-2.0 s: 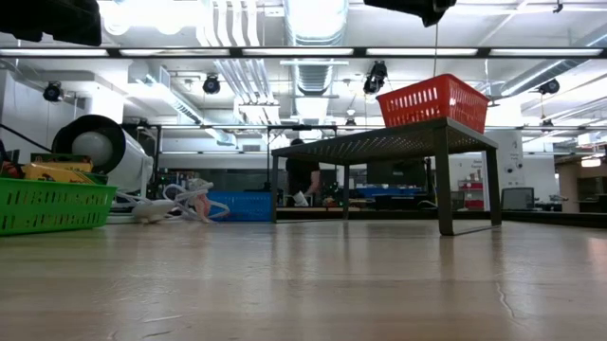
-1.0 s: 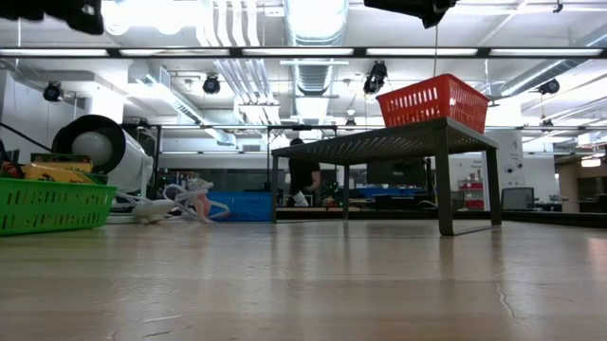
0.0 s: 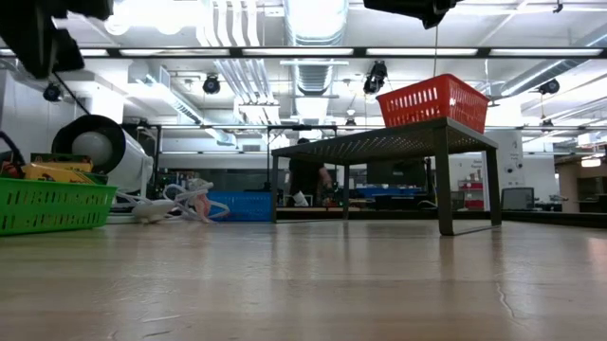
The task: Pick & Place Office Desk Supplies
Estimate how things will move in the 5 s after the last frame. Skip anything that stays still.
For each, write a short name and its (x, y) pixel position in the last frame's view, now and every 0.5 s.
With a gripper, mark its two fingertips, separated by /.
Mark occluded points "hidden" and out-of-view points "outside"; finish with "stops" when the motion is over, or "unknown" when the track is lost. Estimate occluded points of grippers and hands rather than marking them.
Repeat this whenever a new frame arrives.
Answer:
green plastic basket with supplies: (43, 200) (43, 200) (43, 200) (43, 200) (43, 200) (43, 200) (43, 200) (46, 201) (59, 202) (93, 194) (119, 166)
robot's left gripper: (46, 79)/(38, 67) (50, 113)/(53, 105) (23, 130)/(39, 124) (22, 150)/(46, 148) (24, 166)/(49, 167) (31, 184)/(55, 188) (24, 205)/(48, 208) (34, 205)/(45, 207) (45, 206)/(47, 206) (99, 190)/(100, 190) (124, 147)/(125, 147)

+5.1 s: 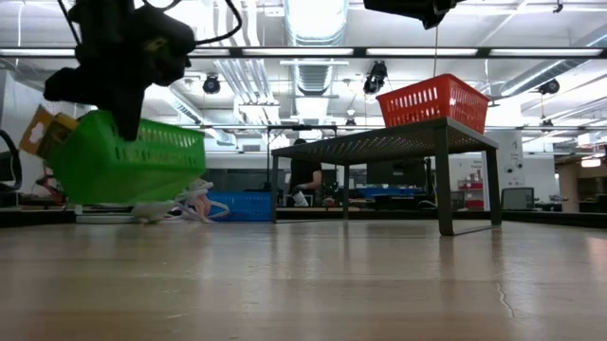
green plastic basket with supplies: (123, 159) (170, 131) (217, 103) (223, 101) (241, 103) (275, 108) (299, 111) (316, 115) (325, 117) (330, 123) (331, 124)
robot's left gripper: (129, 142)/(130, 142) (166, 123)/(166, 122) (221, 94)/(222, 94) (234, 86)/(235, 86) (247, 89)/(247, 89) (271, 108)/(271, 108) (306, 103)/(306, 103) (315, 107)/(315, 107) (326, 111)/(327, 111) (324, 114)/(330, 112) (326, 101)/(333, 97)

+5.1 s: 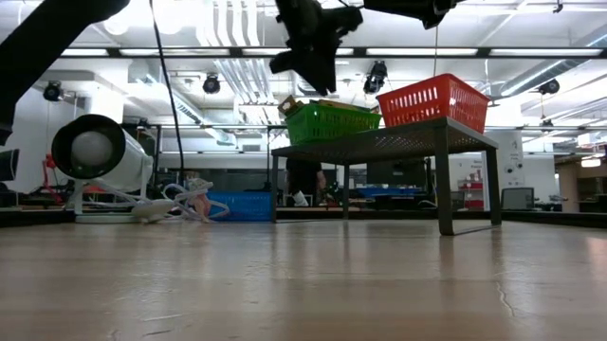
green plastic basket with supplies: (331, 124) (331, 124) (331, 124) (331, 124) (331, 124) (332, 122) (333, 123) (333, 123) (334, 123) (338, 122) (344, 121)
robot's left gripper: (324, 94)/(331, 91) (303, 73)/(309, 70) (300, 89)/(308, 87) (301, 98)/(307, 92) (298, 118)/(304, 112) (295, 127)/(301, 121) (300, 120)/(306, 113) (302, 122)/(308, 115) (301, 129)/(308, 122) (308, 124)/(310, 122) (315, 120)/(316, 119)

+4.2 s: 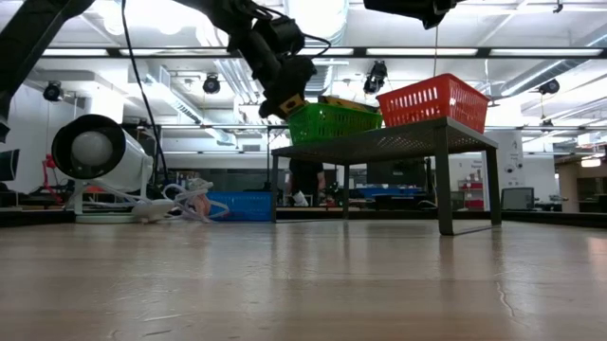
green plastic basket with supplies: (334, 123) (340, 122) (347, 121) (354, 119) (361, 117) stops
red plastic basket: (434, 106) (435, 106) (436, 105) (437, 105) (445, 105) stops
robot's left gripper: (303, 128)/(308, 122) (310, 123)/(311, 121) (321, 116)/(322, 114) (331, 114)/(333, 112) (342, 116)/(344, 114) (338, 121)/(342, 115) (324, 103)/(332, 91) (268, 121)/(273, 118) (257, 141)/(263, 140) (251, 159)/(256, 160) (248, 180)/(252, 183)

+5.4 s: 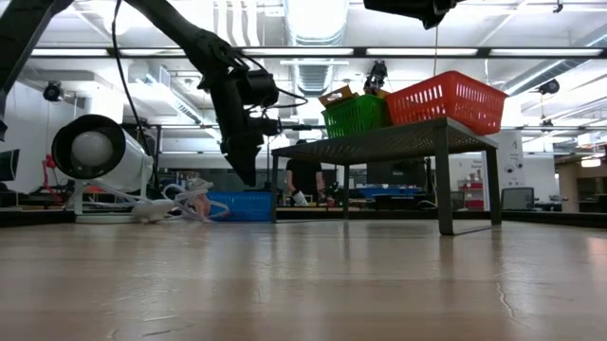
blue plastic basket: (240, 207) (240, 207) (240, 207) (242, 205) (244, 202) (246, 185) (249, 147) (259, 118) (271, 109) (276, 118) (288, 121)
robot's left gripper: (248, 182)/(252, 184) (240, 196)/(243, 199) (240, 197)/(242, 200) (242, 198)/(243, 199) (245, 196)/(245, 197) (251, 175)/(251, 175) (250, 134)/(250, 134) (257, 106)/(257, 106) (272, 89)/(272, 89) (273, 99)/(273, 99) (296, 100)/(296, 100)

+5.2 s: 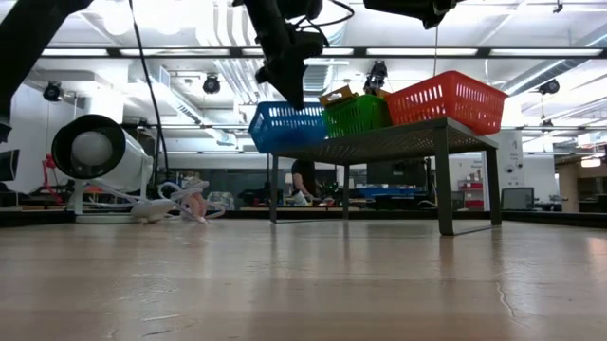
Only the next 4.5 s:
blue plastic basket: (290, 126) (290, 126) (295, 127) (300, 128) (304, 129) (303, 128) (302, 128) (302, 128) (302, 128) (302, 122)
robot's left gripper: (298, 107)/(298, 107) (301, 107)/(301, 107) (310, 113)/(311, 113) (318, 106)/(319, 105) (322, 114)/(323, 114) (321, 116)/(325, 114) (313, 95)/(318, 94) (274, 104)/(281, 101) (273, 118)/(282, 114) (269, 133)/(277, 129)

